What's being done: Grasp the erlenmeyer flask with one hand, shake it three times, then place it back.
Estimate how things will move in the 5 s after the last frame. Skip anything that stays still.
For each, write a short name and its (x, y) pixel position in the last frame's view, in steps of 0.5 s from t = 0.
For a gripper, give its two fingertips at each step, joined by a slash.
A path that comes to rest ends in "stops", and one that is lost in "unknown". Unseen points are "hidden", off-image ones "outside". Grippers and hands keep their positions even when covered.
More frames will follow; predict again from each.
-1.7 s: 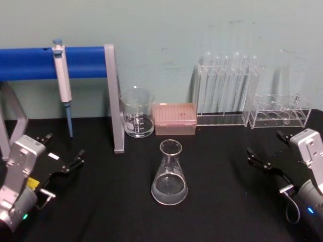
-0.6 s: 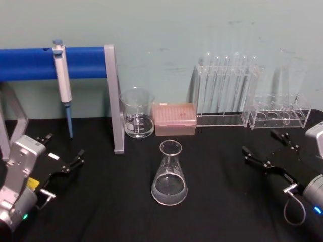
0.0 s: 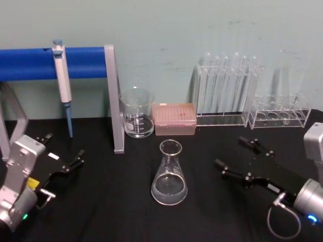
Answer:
robot's right gripper: (215, 163)/(238, 141) (194, 171)/(213, 145) (182, 171)/(199, 145) (174, 166)/(189, 142) (167, 165)/(182, 141) (163, 165)/(178, 141) (161, 165)/(176, 141) (161, 165)/(176, 141) (162, 163)/(174, 143) (165, 158)/(172, 147) (165, 158)/(172, 147)

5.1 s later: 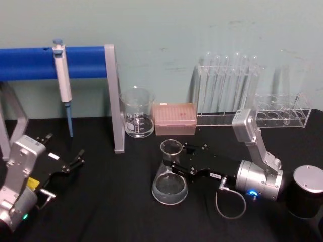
glass erlenmeyer flask: (170, 174) (172, 165) (188, 146) (205, 138) (215, 137) (213, 138) (209, 138) (189, 149) (173, 163) (172, 161) (194, 143)
robot's right gripper: (165, 158)/(172, 147) (169, 147)/(176, 136) (188, 125)/(198, 116) (208, 117)/(219, 110) (215, 118)/(227, 110) (217, 116)/(230, 108) (210, 118)/(222, 110) (188, 131)/(198, 120) (169, 147)/(177, 134) (168, 146)/(177, 132) (190, 122)/(201, 112)

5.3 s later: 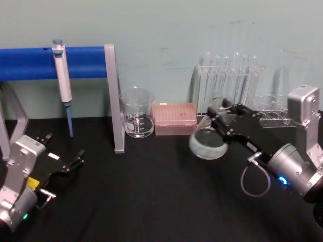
glass erlenmeyer flask: (211, 130) (239, 120) (234, 122) (204, 133) (180, 145) (169, 153) (179, 143) (213, 125) (245, 115) (245, 116) (221, 123)
robot's right gripper: (212, 109)/(225, 102) (244, 99)/(258, 94) (234, 102)/(248, 97) (201, 114)/(213, 106) (174, 130)/(185, 119) (167, 136)/(176, 124) (178, 124)/(188, 113) (214, 104)/(226, 96) (247, 96)/(261, 90) (245, 97)/(259, 91) (218, 103)/(231, 96)

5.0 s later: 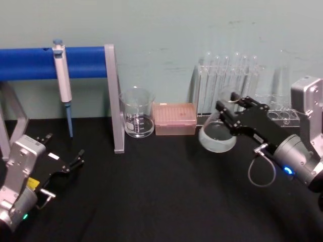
glass erlenmeyer flask: (221, 123) (196, 132) (180, 143) (177, 144) (179, 145) (180, 148) (180, 151) (179, 159) (177, 163) (176, 166) (175, 168)
robot's right gripper: (218, 103)/(231, 96) (188, 116)/(199, 107) (177, 125)/(188, 114) (176, 126)/(186, 115) (177, 127)/(187, 116) (178, 128)/(187, 117) (178, 135)/(186, 124) (175, 142)/(183, 132) (173, 147)/(181, 136) (172, 150)/(180, 139) (171, 152)/(178, 141)

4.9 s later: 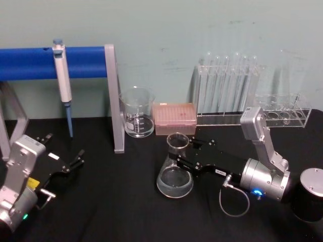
robot's right gripper: (171, 151)/(179, 141) (170, 153)/(177, 142) (169, 155)/(176, 145) (168, 156)/(176, 146) (168, 157)/(176, 146) (167, 160)/(177, 146) (164, 164)/(180, 141) (164, 164)/(180, 140) (165, 165)/(181, 141) (171, 168)/(187, 144) (186, 169)/(202, 145)

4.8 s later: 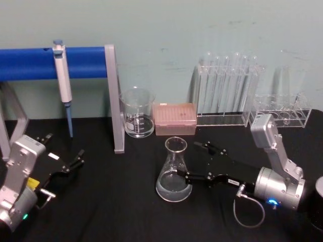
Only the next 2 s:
robot's right gripper: (179, 169)/(195, 145) (204, 154)/(223, 135) (225, 131)/(249, 118) (228, 132)/(254, 122) (227, 132)/(252, 122)

